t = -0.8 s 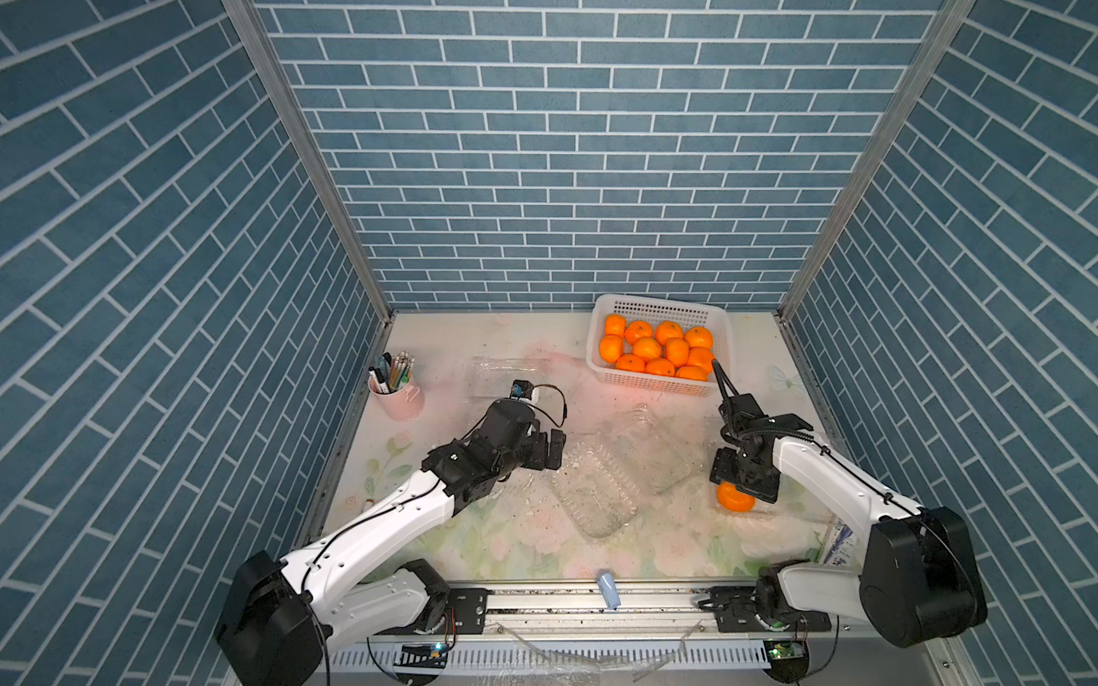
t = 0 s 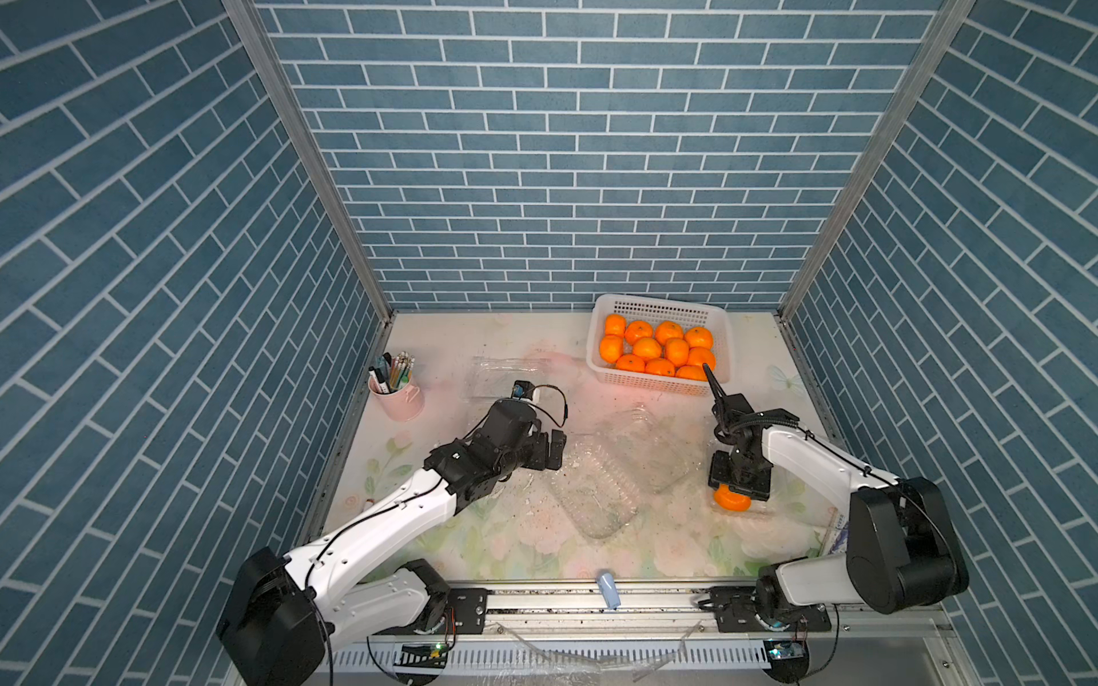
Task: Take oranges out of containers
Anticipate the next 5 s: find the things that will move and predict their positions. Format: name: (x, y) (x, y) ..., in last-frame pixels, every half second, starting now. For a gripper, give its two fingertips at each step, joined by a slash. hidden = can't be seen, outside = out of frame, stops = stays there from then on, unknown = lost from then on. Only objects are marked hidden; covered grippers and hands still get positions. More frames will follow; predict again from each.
orange: (733, 496) (733, 439) (676, 338) (649, 328) (632, 328) (629, 337) stops
robot's right gripper: (717, 488)/(747, 496) (717, 429)/(747, 436) (666, 334)/(690, 336) (629, 321)/(646, 313) (622, 335)/(635, 320) (621, 347)/(632, 331) (619, 350)/(634, 327) (620, 331)/(636, 308) (620, 294)/(627, 293) (618, 326)/(624, 326) (626, 331)/(631, 330)

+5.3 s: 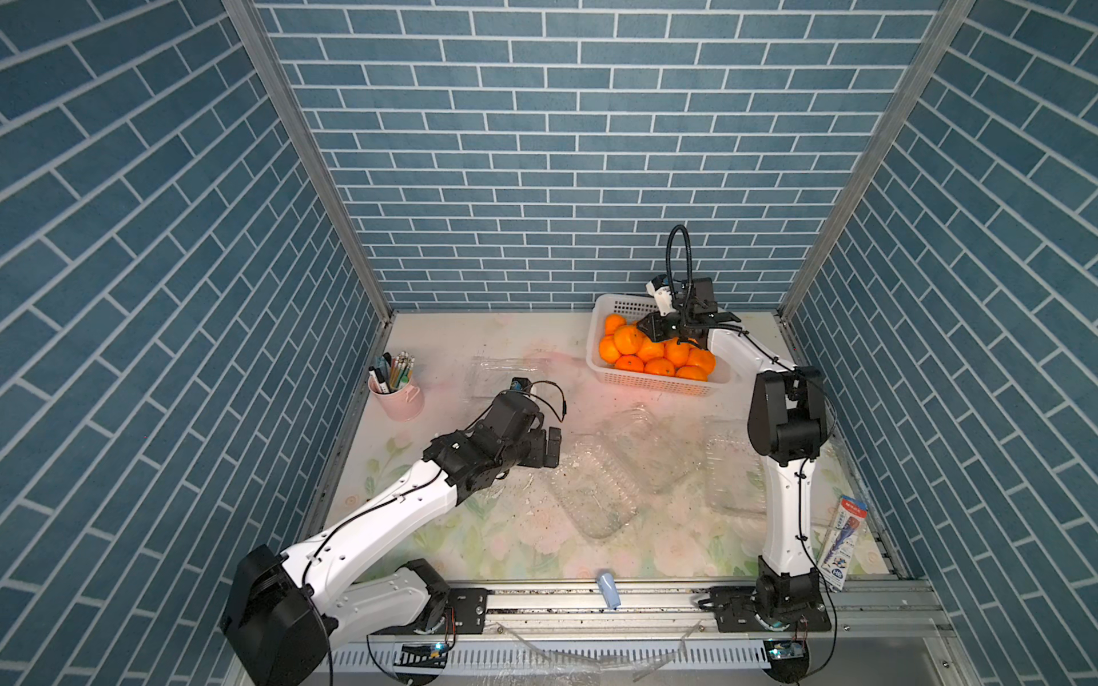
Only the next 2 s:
robot's left gripper: (515, 434)/(560, 439) (513, 430)/(558, 436) (476, 403)/(524, 406) (434, 424)/(482, 423) (412, 422)/(459, 416)
robot's right gripper: (634, 325)/(640, 324) (642, 333)/(657, 330) (686, 348)/(728, 343) (716, 414)/(762, 412) (735, 405)/(779, 410)

